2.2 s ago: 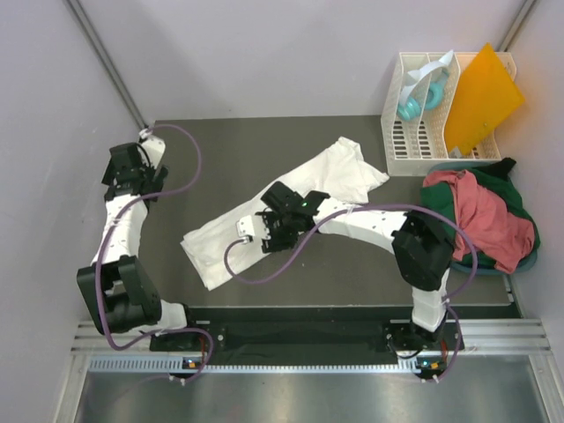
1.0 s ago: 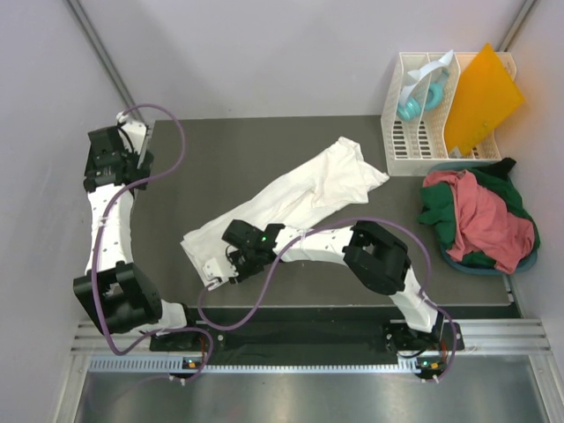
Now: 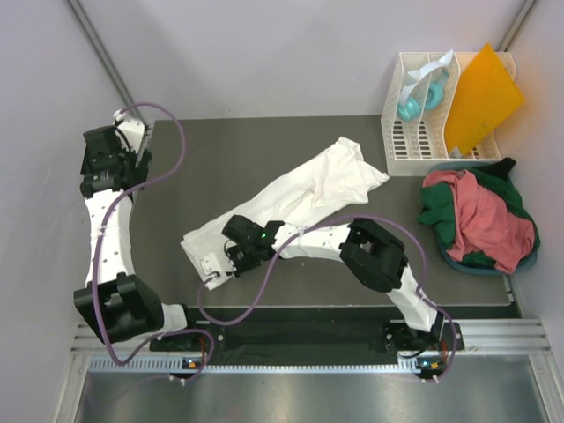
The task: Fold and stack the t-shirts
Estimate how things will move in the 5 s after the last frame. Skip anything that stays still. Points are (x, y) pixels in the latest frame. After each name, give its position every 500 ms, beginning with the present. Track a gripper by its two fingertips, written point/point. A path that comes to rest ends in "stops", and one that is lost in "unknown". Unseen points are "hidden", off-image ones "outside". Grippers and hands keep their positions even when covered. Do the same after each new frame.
white t-shirt: (284, 206) (295, 215) (300, 226) (300, 226) (300, 226) (300, 226) (300, 226) (299, 226) (294, 222) (287, 210) (284, 204)
robot's left gripper: (96, 167)/(132, 175) (98, 164)/(134, 174) (121, 160)/(154, 173) (200, 176)/(221, 192) (267, 172)/(283, 178) (306, 161)/(317, 165) (318, 163)/(328, 168) (325, 172)/(325, 172) (317, 163)/(317, 163) (275, 143)/(275, 143) (247, 145)/(268, 142)
robot's right gripper: (241, 265)/(240, 264) (279, 273)/(279, 273) (306, 301)/(299, 284) (294, 261)/(292, 232) (342, 170)/(358, 149) (353, 164)/(371, 142) (357, 160)/(368, 146) (358, 157)/(366, 148) (356, 158)/(363, 149) (351, 159)/(357, 151) (343, 173)/(352, 158)

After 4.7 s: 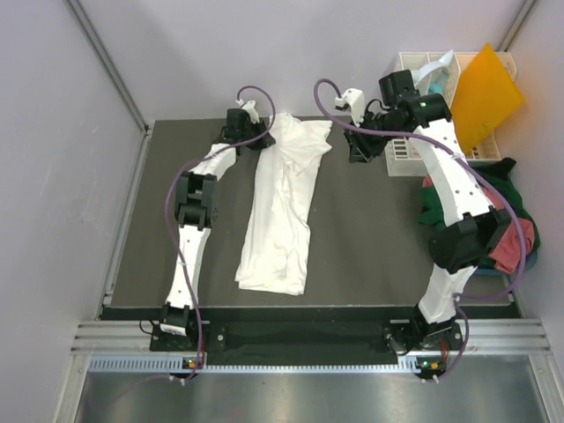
robot's left gripper: (271, 142)/(274, 142) (220, 147)/(242, 142) (120, 130)/(152, 128) (94, 144)/(127, 142) (88, 140)/(124, 139) (80, 128)/(117, 129) (82, 127)/(118, 126) (82, 127)/(118, 126) (79, 122)/(116, 122) stops
robot's right gripper: (349, 161)/(355, 152) (338, 188)/(344, 172) (289, 253)/(285, 233) (270, 283)/(264, 263) (262, 271)/(261, 269) (261, 279)/(261, 278) (265, 301)/(257, 281) (270, 298)/(264, 276) (264, 287)/(263, 282) (270, 293)/(270, 292) (272, 261)/(272, 261)

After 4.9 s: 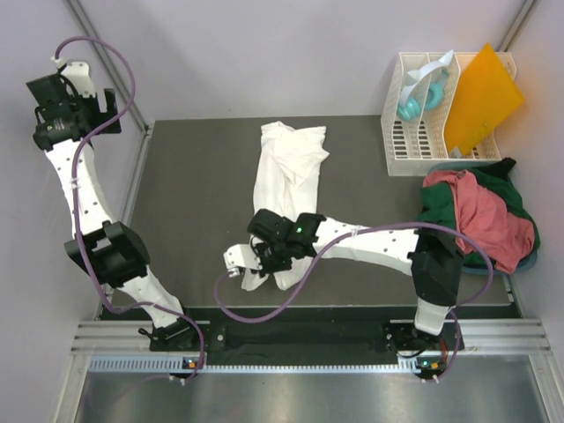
white t-shirt: (285, 203) (287, 189) (287, 183) (287, 181) stops
robot's left gripper: (80, 121)/(116, 120) (84, 125)/(119, 123) (89, 129)/(123, 127) (98, 140)/(130, 137) (101, 145)/(133, 142) (112, 152)/(142, 148) (127, 157)/(155, 155) stops
robot's right gripper: (270, 266)/(270, 266) (278, 225)/(278, 224) (278, 202)/(278, 202) (280, 189)/(280, 188) (277, 177)/(276, 149) (280, 159)/(289, 130) (296, 208)/(301, 187) (288, 200)/(293, 184) (290, 194)/(291, 189) (297, 179)/(297, 177) (305, 169)/(307, 161)

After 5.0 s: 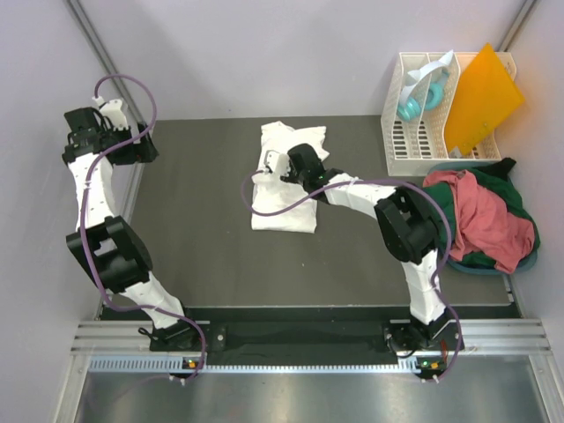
robot's left gripper: (130, 155)/(158, 153) (158, 155)/(184, 159) (214, 168)/(232, 175) (256, 181)/(271, 181) (258, 176)/(272, 176) (253, 176)/(267, 176) (255, 180)/(269, 181) (258, 181)/(270, 182) (267, 181)/(267, 181) (271, 187)/(271, 187) (268, 175)/(269, 176)
robot's right gripper: (305, 170)/(309, 159) (319, 159)/(328, 141) (346, 151)/(361, 133) (351, 162)/(365, 143) (352, 162)/(365, 144) (350, 161)/(363, 143) (347, 162)/(358, 144) (344, 162)/(355, 144) (342, 162)/(353, 144) stops

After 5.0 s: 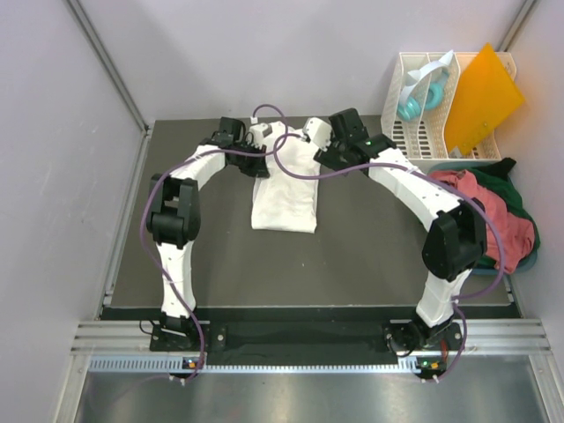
white t-shirt: (287, 178) (287, 178) (287, 178) (287, 178) (287, 180) (288, 185) (284, 213) (281, 233) (279, 237) (278, 231) (278, 229)
robot's left gripper: (269, 175)/(269, 176) (251, 170)/(270, 179) (196, 148)/(223, 154) (156, 138)/(187, 143) (158, 145)/(189, 149) (148, 139)/(179, 143) (147, 132)/(179, 136) (148, 129)/(179, 133) (148, 128)/(180, 131) (148, 129)/(180, 133) (153, 134)/(184, 137)
robot's right gripper: (340, 163)/(350, 145) (338, 166)/(348, 146) (315, 194)/(321, 171) (288, 239)/(287, 216) (281, 228)/(281, 207) (283, 224)/(283, 223) (284, 254)/(283, 253) (281, 275)/(281, 274) (285, 234)/(285, 233) (281, 216)/(280, 215) (279, 216)/(271, 191)

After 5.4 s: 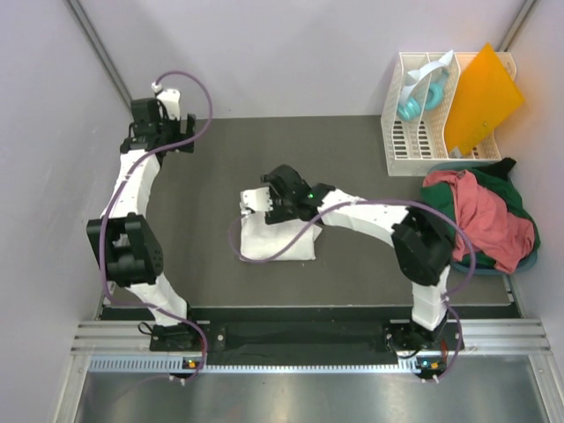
robot's left gripper: (162, 136)/(192, 141) (173, 154)/(201, 165) (169, 149)/(199, 161) (174, 151)/(203, 164) (176, 151)/(204, 163) (187, 159)/(214, 173) (230, 178)/(246, 203) (247, 165)/(256, 189) (249, 195)/(250, 218) (249, 162)/(257, 185) (265, 199)/(265, 227)
robot's right gripper: (287, 205)/(285, 178) (296, 223)/(297, 197) (289, 229)/(292, 205) (286, 208)/(289, 180) (313, 229)/(313, 203) (322, 208)/(326, 181) (360, 164)/(378, 137) (367, 170)/(386, 144) (364, 165)/(383, 139) stops

